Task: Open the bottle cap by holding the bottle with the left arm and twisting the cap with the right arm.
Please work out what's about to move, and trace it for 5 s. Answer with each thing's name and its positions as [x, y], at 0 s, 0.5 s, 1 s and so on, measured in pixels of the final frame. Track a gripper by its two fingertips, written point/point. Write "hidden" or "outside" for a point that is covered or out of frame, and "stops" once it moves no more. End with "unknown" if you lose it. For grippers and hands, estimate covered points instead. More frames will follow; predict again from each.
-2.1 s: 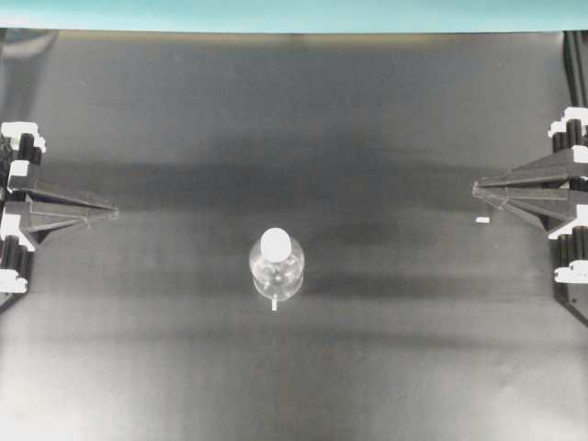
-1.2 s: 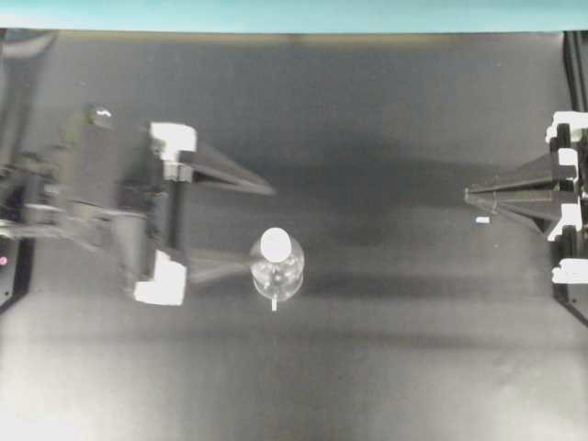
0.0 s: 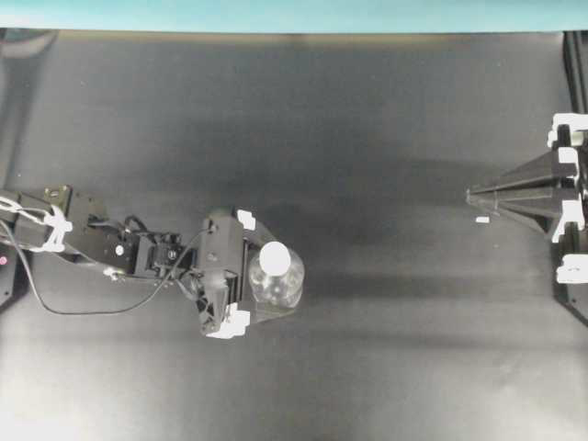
right gripper: [466, 193]/[466, 199] [438, 201]/[422, 227] [411, 209]/[379, 255] [307, 229]/[275, 264] [296, 237]/[262, 273] [286, 248]/[265, 272] [277, 248]/[273, 274] [268, 249]/[281, 274] [263, 245]/[285, 277] [259, 236]/[290, 284] [285, 227]/[280, 283]

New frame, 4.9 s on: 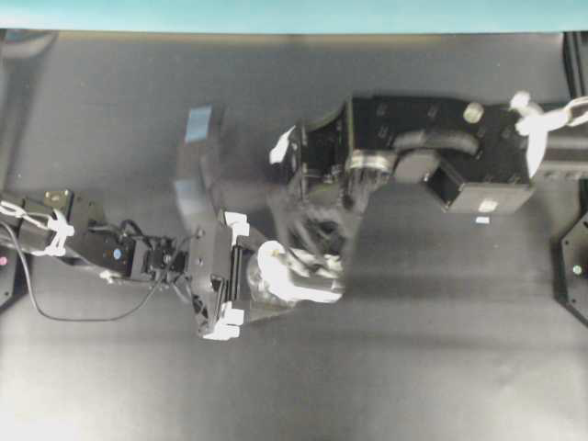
right gripper: [283, 225]/[286, 284] [289, 233]/[263, 279] [289, 241]/[259, 276] [283, 249]/[265, 273] [278, 248]/[270, 274] [273, 248]/[275, 275] [270, 250]/[278, 275] [268, 252]/[282, 275] [266, 252]/[285, 276] [262, 247]/[288, 281] [260, 240]/[292, 288]

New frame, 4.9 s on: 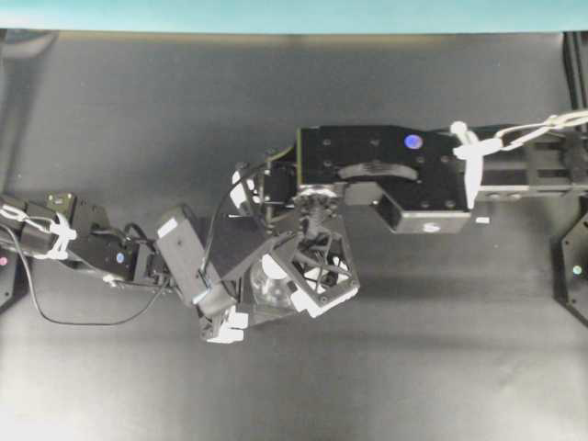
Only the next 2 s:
right gripper: [258, 241]/[290, 288] [270, 234]/[300, 289] [301, 226]/[318, 285] [321, 223]/[330, 283] [337, 221]/[340, 281]

